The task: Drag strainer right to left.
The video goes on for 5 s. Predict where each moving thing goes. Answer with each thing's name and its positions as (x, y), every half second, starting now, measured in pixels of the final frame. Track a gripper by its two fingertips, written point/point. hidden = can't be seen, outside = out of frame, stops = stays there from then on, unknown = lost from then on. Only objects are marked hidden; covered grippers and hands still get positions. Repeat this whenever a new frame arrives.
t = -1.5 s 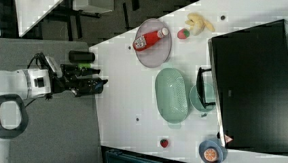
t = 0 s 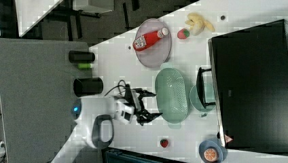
green oval strainer: (172, 95) (171, 95) (169, 95) (167, 95) (160, 96) (151, 98) (143, 98) (137, 98) (131, 98) (125, 98) (121, 100)
black robot gripper: (157, 95)/(163, 113) (159, 93)/(164, 111) (162, 91)/(166, 109) (165, 90)/(167, 107) (157, 90)/(159, 107) (150, 91)/(152, 106) (141, 92)/(143, 107) (135, 92)/(137, 107) (130, 92)/(131, 107) (125, 92)/(126, 107) (121, 94)/(123, 109)

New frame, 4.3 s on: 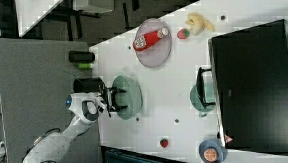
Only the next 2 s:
green oval strainer: (126, 97) (123, 99) (120, 100) stops
black robot gripper: (126, 91)/(128, 106) (122, 93)/(124, 108) (116, 95)/(118, 109) (104, 93)/(106, 109) (97, 92)/(100, 109)

